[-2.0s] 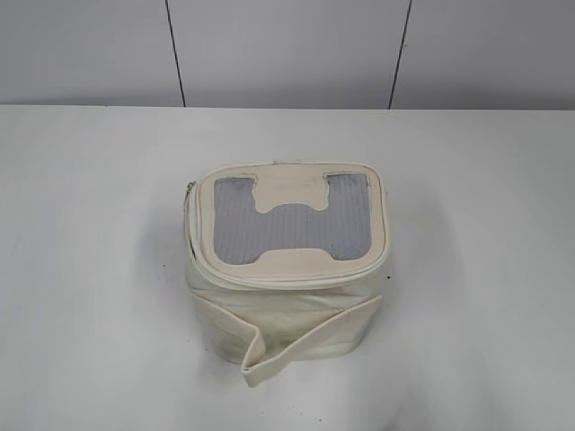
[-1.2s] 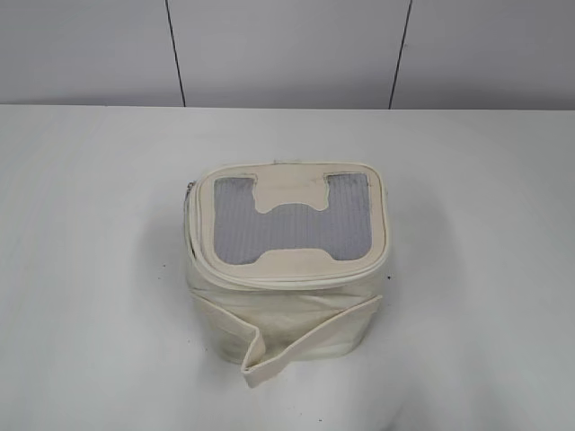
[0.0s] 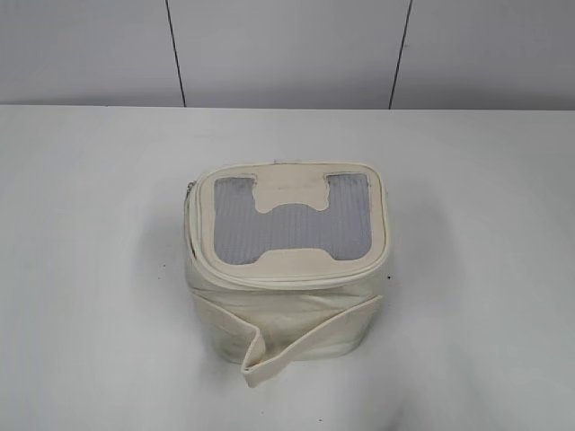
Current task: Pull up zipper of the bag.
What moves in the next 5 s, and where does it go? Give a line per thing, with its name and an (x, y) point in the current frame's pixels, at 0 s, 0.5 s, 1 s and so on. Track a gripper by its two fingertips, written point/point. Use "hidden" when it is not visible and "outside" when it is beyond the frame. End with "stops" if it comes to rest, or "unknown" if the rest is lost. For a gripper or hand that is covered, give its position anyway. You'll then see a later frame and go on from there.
metal zipper pull with ring: (189, 197) (189, 197) (189, 197) (189, 197) (189, 197) (189, 197) (180, 203) (177, 203) (177, 199) (182, 191) (184, 190)
robot's left gripper: outside outside outside/(1, 197) (44, 152)/(70, 140) (128, 161)/(151, 154) (142, 176)/(164, 171) (143, 183)/(164, 179) (142, 185)/(164, 180) (128, 185)/(154, 189) (148, 182)/(170, 198) (148, 185)/(170, 203)
robot's right gripper: outside outside (510, 136)/(553, 103) (383, 87)/(410, 59) (254, 119)/(274, 94) (225, 164)/(244, 139) (227, 180)/(241, 161) (230, 174)/(232, 173) (233, 168)/(234, 167) (235, 161)/(237, 159) (237, 159)/(238, 157)

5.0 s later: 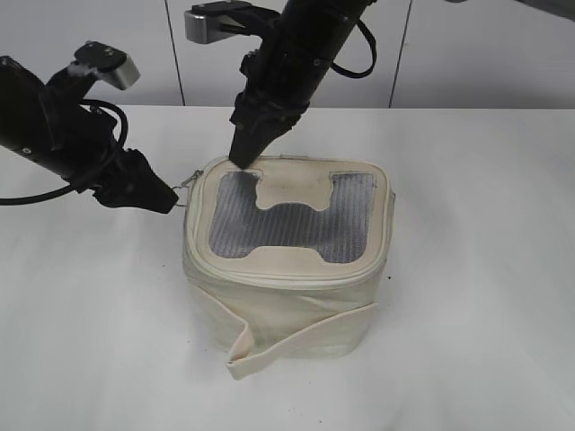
cream fabric bag with mesh lid: (287, 257) (283, 257) (282, 258) (282, 258) (285, 257) (290, 256) (296, 255) (301, 254) (296, 255) stops
metal zipper pull with ring: (184, 190) (183, 190) (179, 192) (173, 210) (173, 247) (215, 266) (267, 279) (320, 291) (310, 301) (302, 308) (303, 310)
robot's left gripper: (148, 185)/(170, 203) (163, 171)/(182, 195) (181, 206)/(182, 208) (163, 234)/(163, 234) (157, 272)/(157, 272) (166, 301)/(166, 301) (258, 326)/(258, 326) (317, 323)/(317, 323) (329, 330)/(330, 331) (273, 271)/(310, 317) (183, 160)/(223, 184)
robot's right gripper: (237, 159)/(238, 157) (228, 164)/(230, 162) (230, 164)/(231, 162) (230, 165)/(232, 163) (239, 161)/(241, 159) (244, 158)/(246, 157) (244, 157)/(246, 156) (241, 157)/(243, 156) (241, 157)/(242, 156) (226, 148)/(244, 137) (282, 104)/(314, 94)

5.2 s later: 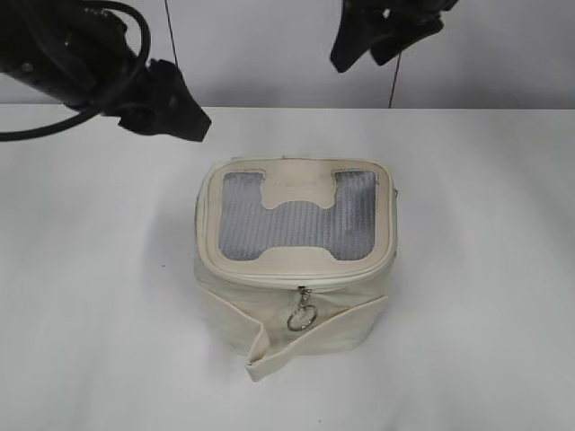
robot's left gripper: (161, 111)/(203, 127) (237, 90)/(270, 105) (320, 116)/(345, 125) (348, 162)/(372, 172) (362, 186)/(370, 190) (357, 184)/(362, 187) stops
robot's right gripper: (339, 66)/(373, 61) (422, 121)/(460, 116) (474, 179)/(519, 171) (474, 188)/(520, 180) (472, 187)/(517, 180) (465, 210)/(508, 202) (415, 246)/(444, 234) (385, 239)/(410, 227) (380, 225)/(380, 225) (407, 239)/(408, 239) (401, 242)/(419, 234)

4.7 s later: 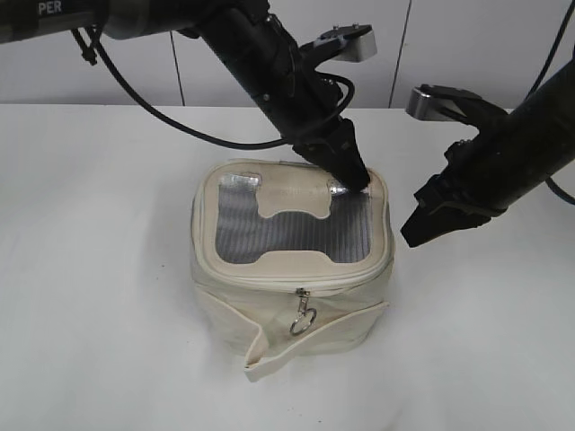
cream fabric bag with mesh lid: (293, 257) (293, 257) (293, 257) (292, 257) (292, 257) (292, 257) (291, 258) (288, 260) (282, 263) stops
metal zipper pull with ring: (303, 314) (304, 315) (304, 315) (304, 314) (305, 313) (305, 314) (303, 316) (286, 317) (252, 316) (260, 318) (264, 320)
metal zipper pull with ring: hidden hidden hidden hidden (399, 216) (408, 232) (402, 269) (353, 311) (275, 319) (289, 321) (291, 322)
robot's left gripper: (355, 183)/(360, 186) (355, 183)/(360, 186) (354, 182)/(359, 185) (354, 182)/(358, 185) (354, 182)/(359, 185) (354, 182)/(358, 185) (355, 183)/(359, 186) (355, 184)/(359, 187) (354, 194)/(358, 196) (354, 191)/(358, 193) (346, 175)/(358, 183)
robot's right gripper: (409, 239)/(409, 239) (389, 242)/(408, 231) (367, 228)/(377, 222) (377, 226)/(377, 226) (399, 233)/(400, 233) (416, 247)/(417, 247) (426, 279)/(427, 279) (355, 358)/(355, 358) (247, 344)/(248, 343) (272, 329)/(304, 304) (396, 226)/(450, 213)

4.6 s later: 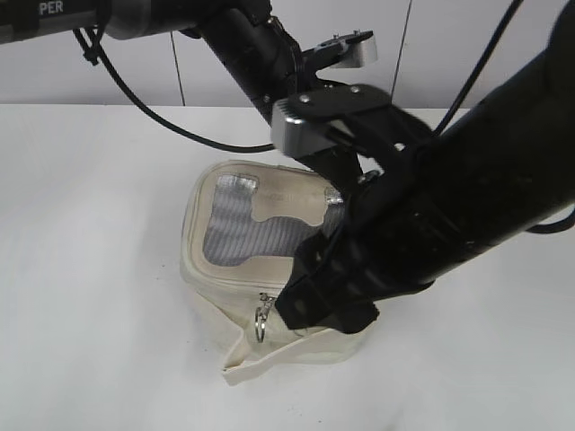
robot's left gripper: (354, 191)/(358, 193) (340, 167)/(354, 177) (244, 88)/(266, 104) outside outside outside stops
robot's right gripper: (283, 320)/(322, 291) (413, 215)/(467, 206) (493, 169)/(550, 169) (554, 182)/outside outside outside outside stops

